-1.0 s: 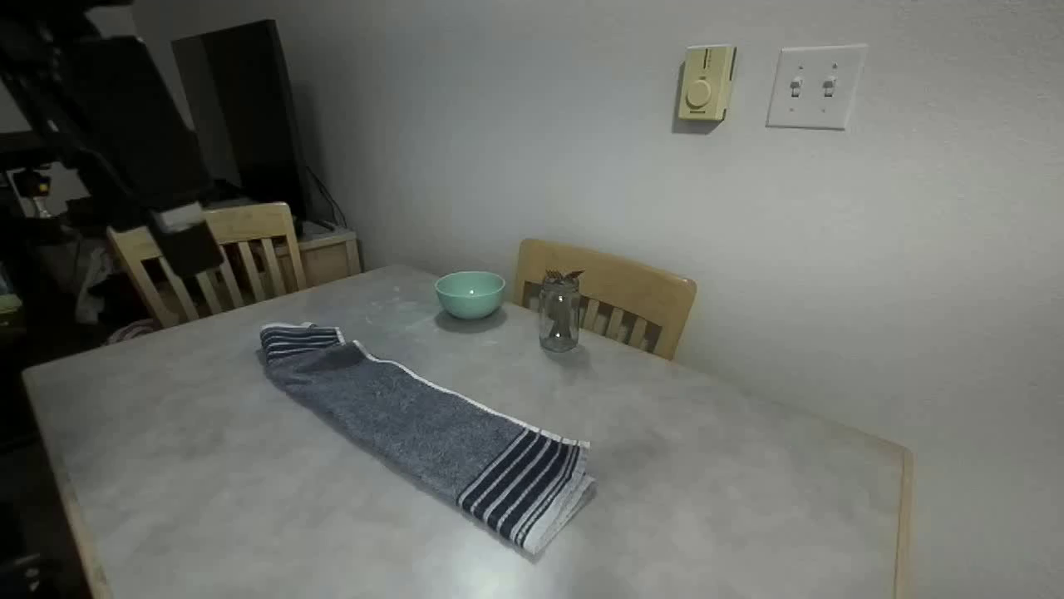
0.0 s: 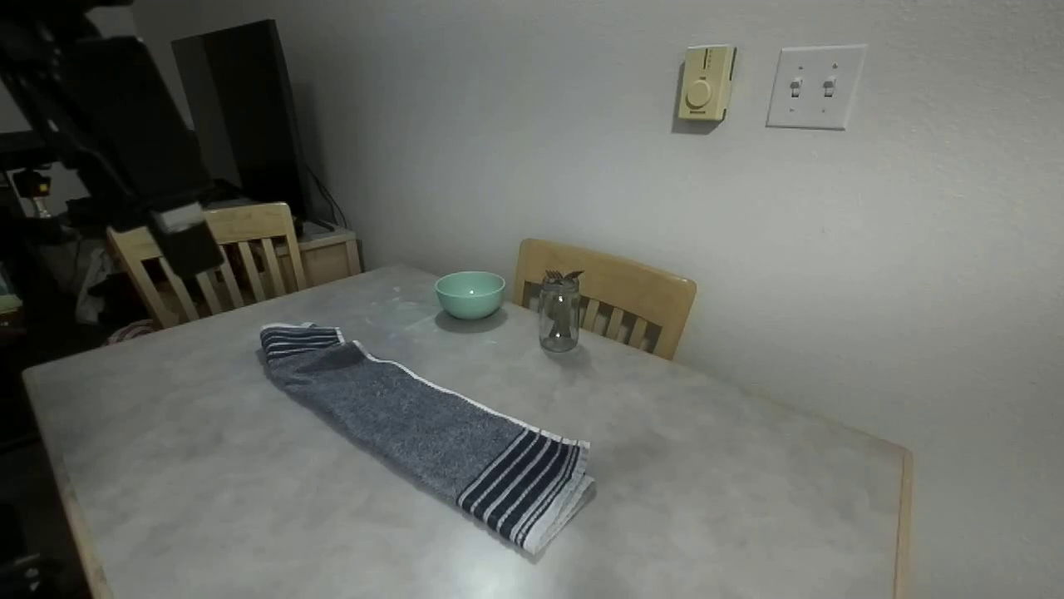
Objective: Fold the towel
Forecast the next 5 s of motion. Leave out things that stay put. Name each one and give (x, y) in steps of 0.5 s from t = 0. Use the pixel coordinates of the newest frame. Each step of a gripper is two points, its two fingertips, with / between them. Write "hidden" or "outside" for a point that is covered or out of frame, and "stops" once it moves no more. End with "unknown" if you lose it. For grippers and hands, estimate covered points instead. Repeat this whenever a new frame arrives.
gripper: (204, 263)/(139, 226) (204, 263)/(139, 226) (204, 263)/(139, 226) (204, 263)/(139, 226) (209, 318)/(146, 269) (237, 466)/(169, 383) (248, 465)/(179, 384) (349, 467)/(270, 407) (403, 478)/(319, 426) (418, 471)/(333, 424) (467, 491)/(381, 450)

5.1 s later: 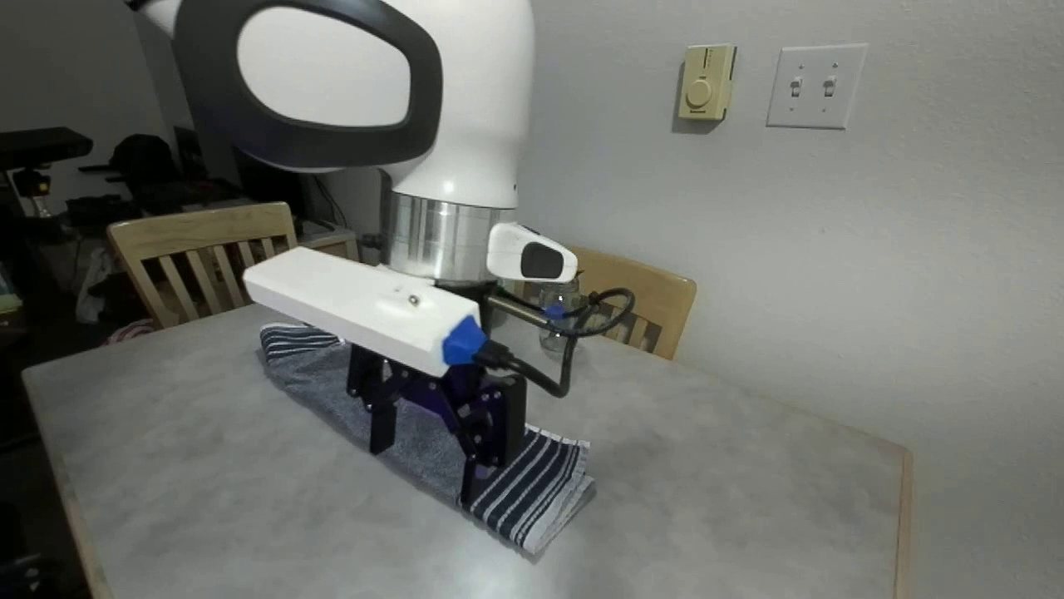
gripper: (473, 495)/(387, 453) (489, 502)/(404, 461) (486, 510)/(405, 469) (512, 529)/(433, 491) (522, 535)/(444, 498) (544, 508)/(478, 481) (576, 514)/(518, 482) (595, 516)/(539, 470) (594, 527)/(539, 475) (587, 518)/(533, 468) (564, 490)/(522, 456)

